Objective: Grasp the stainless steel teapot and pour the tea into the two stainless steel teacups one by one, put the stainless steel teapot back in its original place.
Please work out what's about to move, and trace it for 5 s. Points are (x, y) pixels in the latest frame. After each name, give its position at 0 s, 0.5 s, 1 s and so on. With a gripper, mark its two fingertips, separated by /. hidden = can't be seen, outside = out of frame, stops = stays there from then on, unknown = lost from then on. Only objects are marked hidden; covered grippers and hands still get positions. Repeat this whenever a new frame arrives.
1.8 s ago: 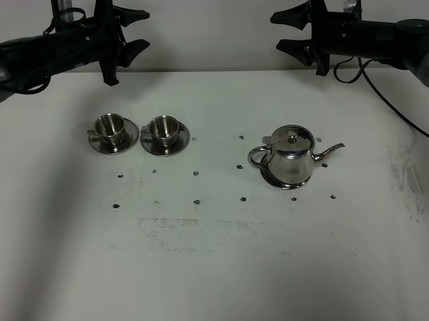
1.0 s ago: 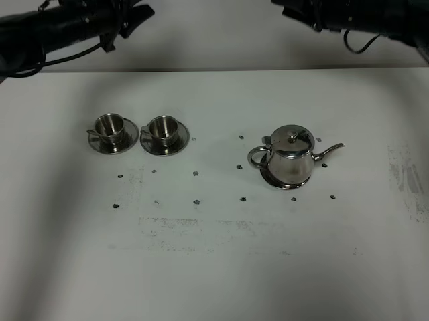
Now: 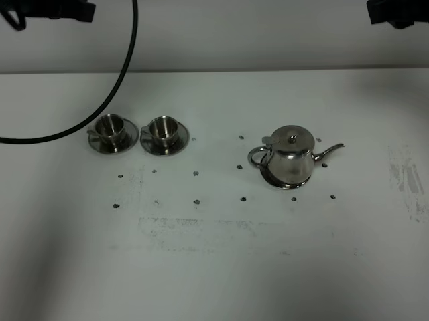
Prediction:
right gripper: outside (374, 25)/(349, 42) (328, 43)/(302, 60) (293, 67)/(269, 85) (284, 68)/(260, 86) (268, 68)/(248, 85) (258, 84)/(239, 101) (251, 108)/(233, 127) (246, 131)/(228, 153) (258, 144)/(241, 170) (261, 151)/(242, 178)

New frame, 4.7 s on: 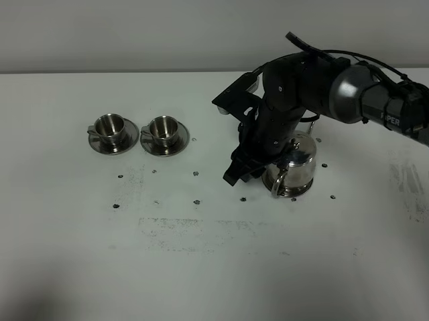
right gripper: (263, 148)/(245, 177) (260, 152)/(241, 178) (257, 155)/(236, 180) (258, 158)/(236, 182) (280, 164)/(255, 185) (306, 175)/(275, 192) (327, 184)/(294, 200) (346, 183)/(312, 201) (347, 167)/(318, 185) (344, 153)/(319, 170) (338, 158)/(316, 175)

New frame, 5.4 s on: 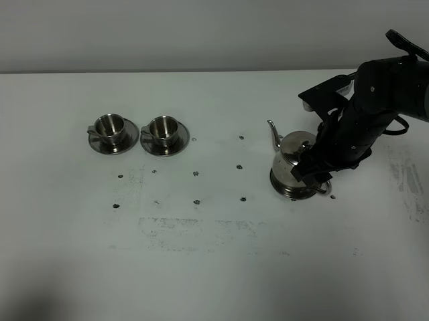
stainless steel teapot: (297, 162) (297, 160) (296, 159) (296, 148) (277, 124) (221, 110) (173, 106) (163, 98) (155, 101) (144, 102) (134, 93)
right gripper: (337, 164)/(315, 182) (328, 171)/(318, 180) (323, 173)/(319, 178) (323, 164)/(319, 169) (306, 139)/(302, 144) (253, 121)/(249, 126) (206, 114)/(202, 119) (195, 102)/(192, 107) (187, 106)/(184, 112) (177, 109)/(174, 114) (166, 96)/(164, 102)

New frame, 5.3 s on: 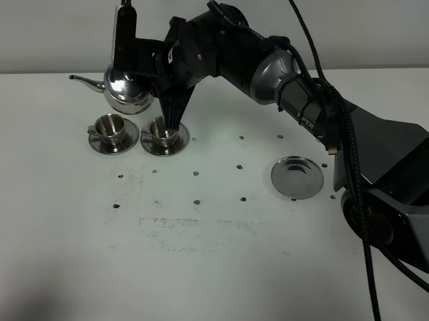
stainless steel teapot: (127, 88) (131, 83) (133, 84) (134, 83) (135, 81) (141, 79) (143, 86) stops
right gripper: (160, 88)/(158, 94) (162, 79)/(162, 85) (163, 78)/(164, 84) (163, 75)/(164, 80) (163, 72)/(165, 77) (169, 70)/(171, 75) (170, 77)/(172, 82) (170, 78)/(172, 84) (170, 77)/(172, 83) stops

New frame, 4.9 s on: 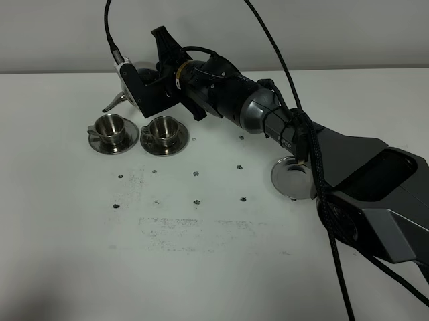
right gripper: (170, 75)/(173, 80) (170, 76)/(173, 82) (170, 76)/(173, 82) (169, 74)/(172, 80) (168, 72)/(171, 77) (168, 71)/(171, 76) (167, 71)/(171, 75) stops

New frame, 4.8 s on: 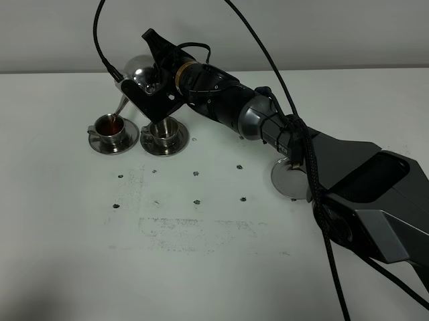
stainless steel teapot: (144, 80) (144, 79) (144, 79) (144, 79) (145, 79) (139, 108) (127, 134) (121, 172) (124, 192) (130, 198) (130, 171)
right gripper: (166, 68)/(170, 72) (167, 67)/(170, 72) (168, 67)/(171, 72) (172, 70)/(174, 75) (176, 73)/(178, 78) (176, 107)/(176, 114) (165, 142)/(162, 149) (157, 184)/(153, 190) (157, 204)/(153, 209) (162, 208)/(158, 213) (163, 183)/(159, 188)

